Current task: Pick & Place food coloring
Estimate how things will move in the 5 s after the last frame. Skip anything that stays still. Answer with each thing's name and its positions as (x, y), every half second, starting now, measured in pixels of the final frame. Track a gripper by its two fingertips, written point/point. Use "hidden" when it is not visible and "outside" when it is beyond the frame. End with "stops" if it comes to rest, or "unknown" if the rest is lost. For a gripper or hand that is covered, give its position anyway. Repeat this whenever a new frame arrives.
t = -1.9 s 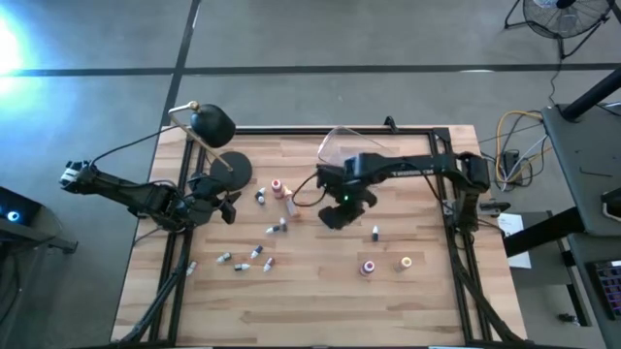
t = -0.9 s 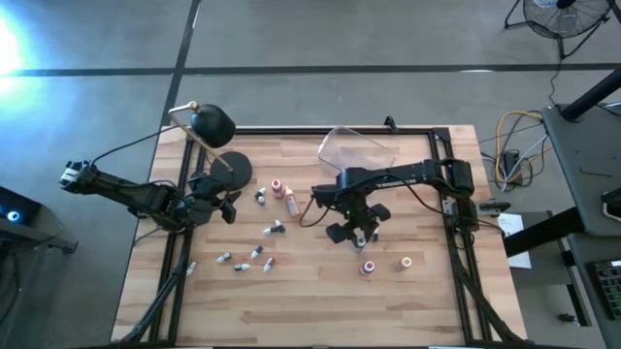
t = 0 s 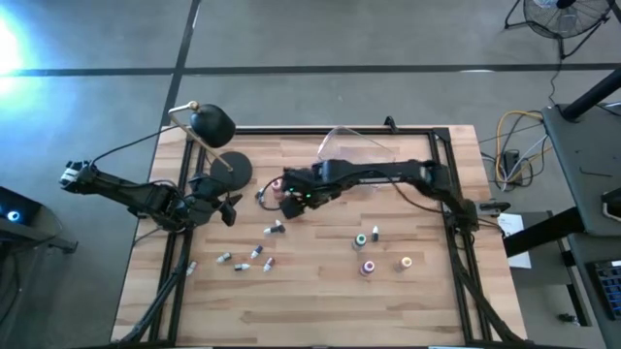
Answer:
yellow food coloring bottle: hidden hidden hidden (293, 201) hidden hidden hidden (299, 235) (302, 242) (304, 249) (307, 250)
robot's right gripper: (297, 210)/(309, 205) (290, 209)/(302, 203) (305, 222)/(311, 218) (303, 217)/(306, 214) (290, 208)/(301, 199) (296, 211)/(304, 204) (304, 226)/(308, 221) (308, 251)/(317, 243) (292, 241)/(303, 231) stops

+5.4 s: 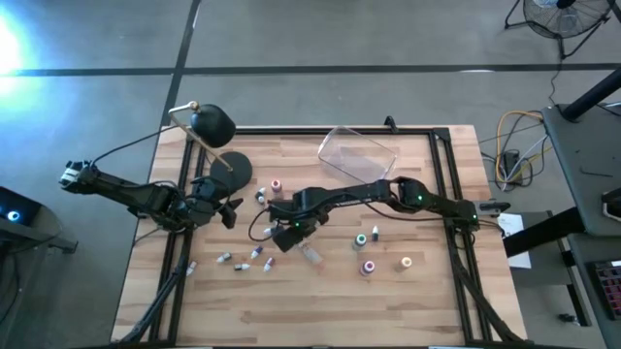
yellow food coloring bottle: (310, 252) (312, 251) (315, 249) (318, 249) (317, 245) (312, 238) hidden (314, 193) (314, 194) (314, 194) hidden
robot's right gripper: (296, 240)/(299, 238) (295, 226)/(297, 225) (301, 240)/(311, 232) (304, 243)/(313, 236) (307, 241)/(312, 238) (296, 203)/(301, 199) (308, 191)/(315, 190) (310, 187)/(317, 185) (310, 186)/(318, 184) (305, 193)/(316, 189) (338, 212)/(349, 206)

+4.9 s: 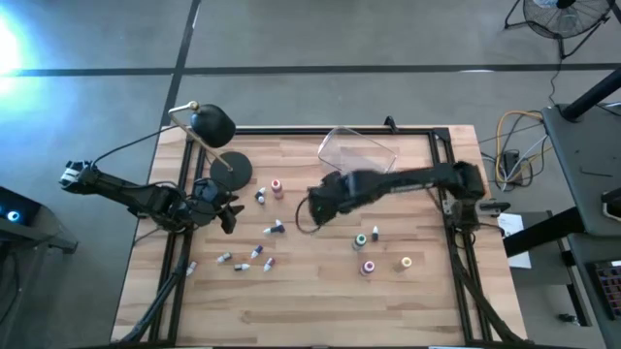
robot's right gripper: (331, 209)/(342, 203) (367, 231)/(377, 223) (407, 263)/(414, 250) (426, 266)/(432, 253) (424, 265)/(429, 255) (417, 272)/(420, 260) (408, 270)/(411, 257) (405, 268)/(408, 255) (405, 269)/(407, 258) (404, 266)/(406, 259) (407, 199)/(412, 195)

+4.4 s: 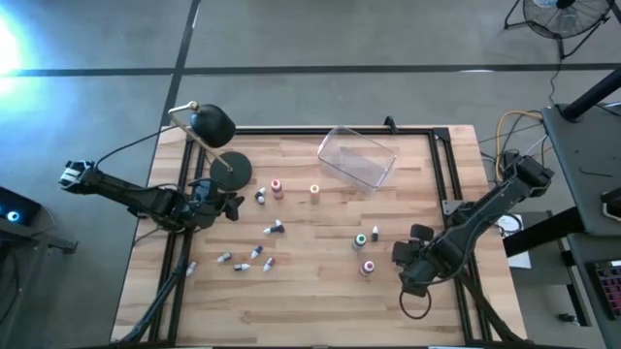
robot's left gripper: (237, 194)/(244, 196) (237, 194)/(244, 196) (238, 194)/(244, 196) (238, 193)/(244, 195) (238, 193)/(244, 195) (238, 193)/(244, 195) (238, 193)/(245, 195) (239, 194)/(245, 195) (244, 201)/(249, 201) stops
robot's right gripper: (404, 266)/(406, 258) (408, 224)/(412, 219) (388, 154)/(394, 150) (378, 157)/(383, 154) (376, 163)/(381, 159) (377, 160)/(385, 154) (389, 175)/(399, 169) (383, 216)/(394, 210) (378, 257)/(383, 244) (380, 274)/(382, 260) (370, 271)/(372, 256)

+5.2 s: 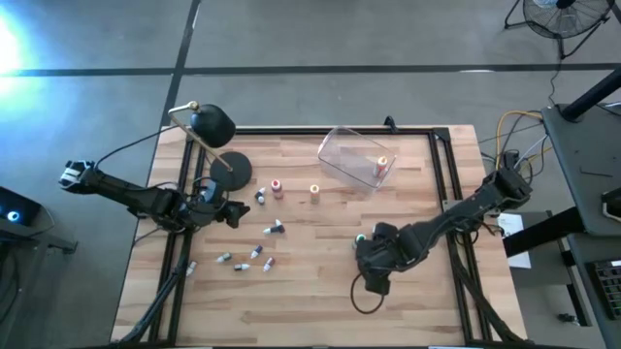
pink-capped food coloring bottle: hidden hidden hidden hidden (390, 197) hidden hidden hidden hidden hidden (378, 183)
robot's right gripper: (369, 269)/(371, 255) (365, 273)/(367, 259) (365, 271)/(367, 259) (375, 259)/(376, 253) (395, 168)/(400, 165) (371, 173)/(376, 169) (372, 187)/(378, 183) (372, 185)/(380, 180) (369, 178)/(380, 170) (361, 218)/(361, 202) (358, 246)/(357, 229)

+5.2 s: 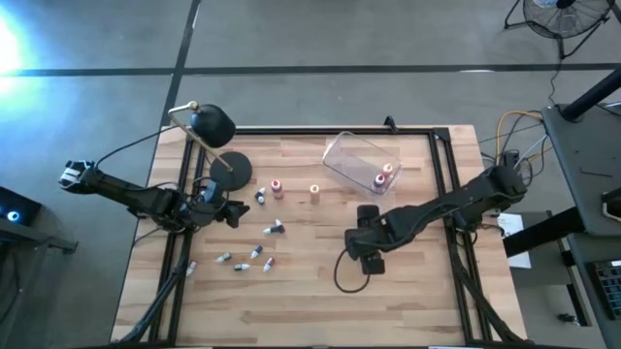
robot's right gripper: (359, 249)/(358, 232) (360, 246)/(360, 234) (361, 245)/(361, 238) (361, 188)/(364, 183) (373, 150)/(377, 147) (371, 159)/(376, 156) (373, 162)/(381, 156) (341, 164)/(345, 151) (309, 188)/(311, 173) (313, 198)/(315, 185) (312, 196)/(314, 185)

